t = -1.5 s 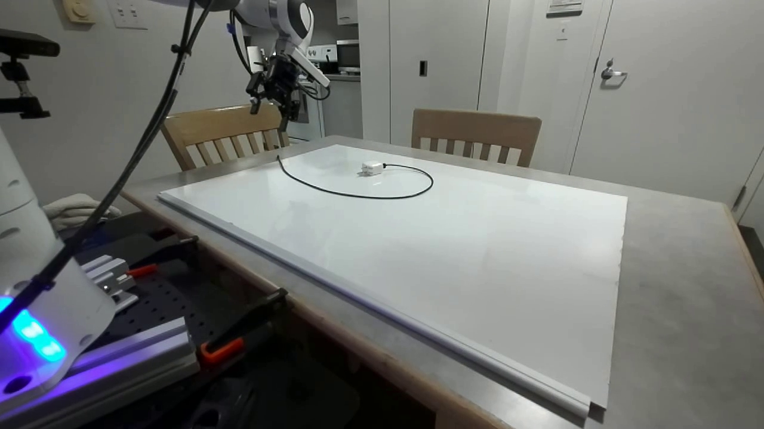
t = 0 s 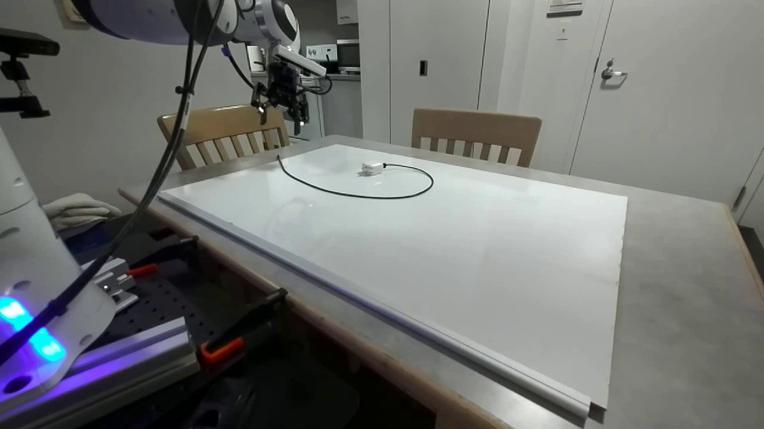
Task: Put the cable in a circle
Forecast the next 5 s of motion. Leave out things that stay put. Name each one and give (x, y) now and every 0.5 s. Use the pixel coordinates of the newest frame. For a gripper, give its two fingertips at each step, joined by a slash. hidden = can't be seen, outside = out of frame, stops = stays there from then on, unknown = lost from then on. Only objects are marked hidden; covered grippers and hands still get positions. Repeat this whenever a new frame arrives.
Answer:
gripper: (296, 134)/(266, 125) (303, 128)/(273, 127) (310, 131)/(282, 134) (315, 128)/(290, 136) (312, 118)/(289, 127) (307, 120)/(284, 128) (295, 124)/(269, 127) (290, 127)/(262, 125) (285, 139)/(257, 138) (278, 142)/(249, 143) (283, 148)/(255, 151)

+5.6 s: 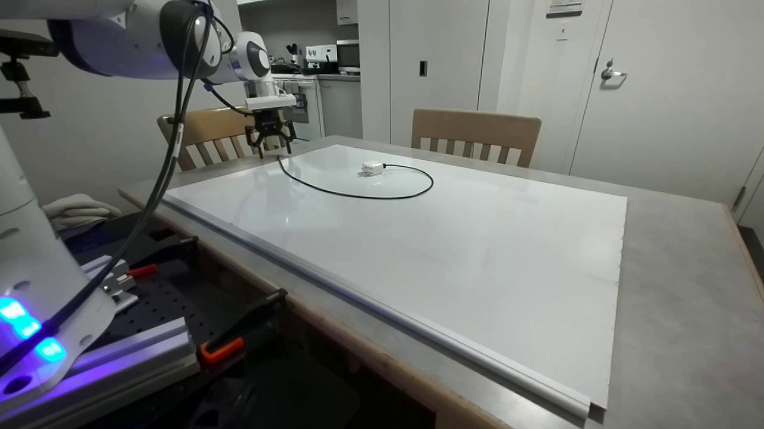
gripper: (289, 152)/(264, 157) (289, 153)/(266, 157) (283, 154)/(272, 156) (277, 156)/(276, 156) (277, 156)/(276, 156) (281, 156)/(281, 156) (290, 155)/(290, 155) (296, 153)/(296, 153) stops

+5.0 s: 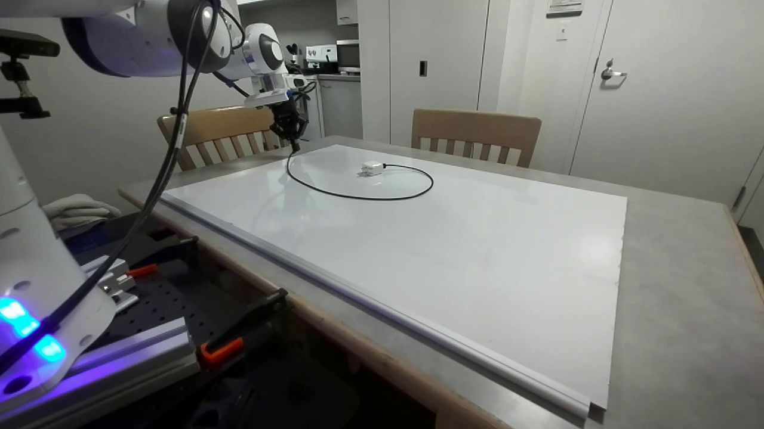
black cable with white charger: (365, 179) (365, 179) (365, 180) (365, 181) (364, 181) (365, 182) (369, 182) (376, 182) (379, 182) stops
gripper: (297, 150)/(297, 150) (306, 150)/(305, 150) (321, 153)/(320, 153) (341, 160)/(341, 160) (341, 161)/(341, 161) (358, 163)/(358, 163) (377, 165)/(377, 165) (399, 165)/(399, 165) (406, 163)/(406, 163) (418, 168)/(418, 168) (426, 173)/(427, 173)

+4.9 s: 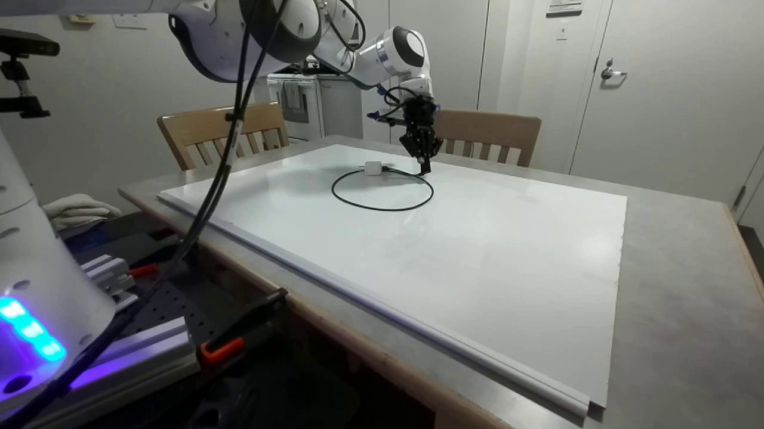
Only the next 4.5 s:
gripper: (426, 173)/(426, 173) (426, 177)/(426, 177) (422, 179)/(422, 179) (419, 179)/(423, 179) (410, 175)/(429, 177) (405, 171)/(434, 174) stops

